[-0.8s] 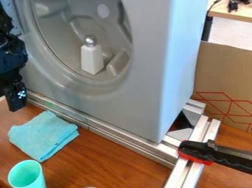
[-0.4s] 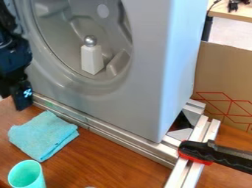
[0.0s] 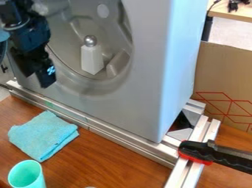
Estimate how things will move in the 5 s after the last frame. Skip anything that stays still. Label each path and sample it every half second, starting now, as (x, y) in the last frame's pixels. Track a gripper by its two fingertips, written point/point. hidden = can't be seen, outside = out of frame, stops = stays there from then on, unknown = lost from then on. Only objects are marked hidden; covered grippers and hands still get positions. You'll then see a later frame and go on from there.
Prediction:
white salt shaker with silver cap: (92, 57) (92, 57) (92, 57) (92, 57) (92, 57) (92, 57) (86, 55) (21, 72) hidden hidden (0, 146)
black robot gripper: (28, 76)/(47, 86) (42, 67)/(61, 76) (57, 58)/(75, 66) (67, 54)/(86, 62) (71, 52)/(90, 60) (75, 57)/(92, 64) (71, 58)/(85, 64) (12, 71)/(19, 78) outside outside outside

